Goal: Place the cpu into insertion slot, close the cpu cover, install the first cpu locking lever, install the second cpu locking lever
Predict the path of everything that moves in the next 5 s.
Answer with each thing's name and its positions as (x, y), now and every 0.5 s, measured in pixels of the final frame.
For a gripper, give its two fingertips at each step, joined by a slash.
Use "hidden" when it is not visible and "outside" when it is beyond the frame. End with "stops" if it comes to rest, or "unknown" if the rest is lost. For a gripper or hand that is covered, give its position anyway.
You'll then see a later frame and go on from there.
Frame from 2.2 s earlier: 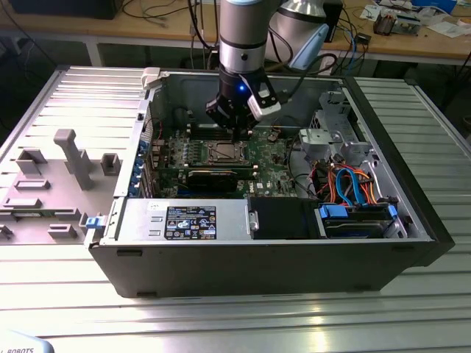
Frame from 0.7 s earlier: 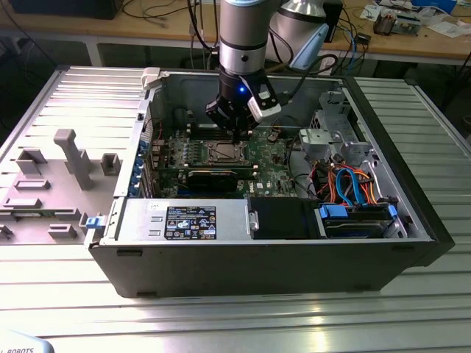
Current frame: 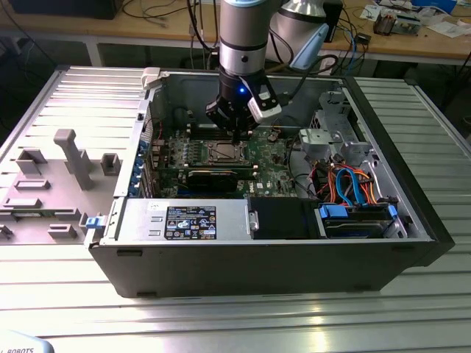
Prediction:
metal cpu locking lever: (238, 152) (238, 152) (236, 153) (234, 154) (232, 156) (231, 157) (230, 157) stops
gripper: (236, 142)/(236, 142) (236, 143)/(236, 143) (236, 142)/(236, 142) (229, 147)/(229, 147) (228, 153)/(228, 153) (225, 154)/(225, 154) (223, 157)/(223, 157) (220, 158)/(220, 158) (216, 157)/(216, 157) stops

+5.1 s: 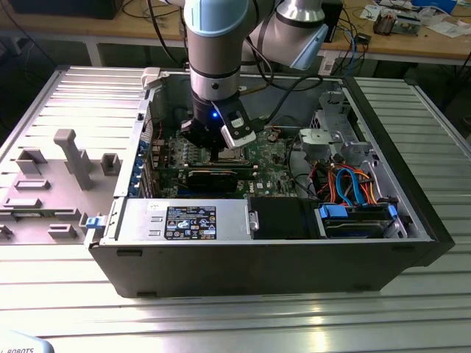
gripper: (215, 158)/(215, 158) (215, 158)/(215, 158) (214, 158)/(213, 158) (213, 159)/(213, 159) (211, 159)/(211, 159) (211, 160)/(210, 160) (210, 159)/(210, 159) (210, 161)/(210, 161) (209, 162)/(209, 162) stops

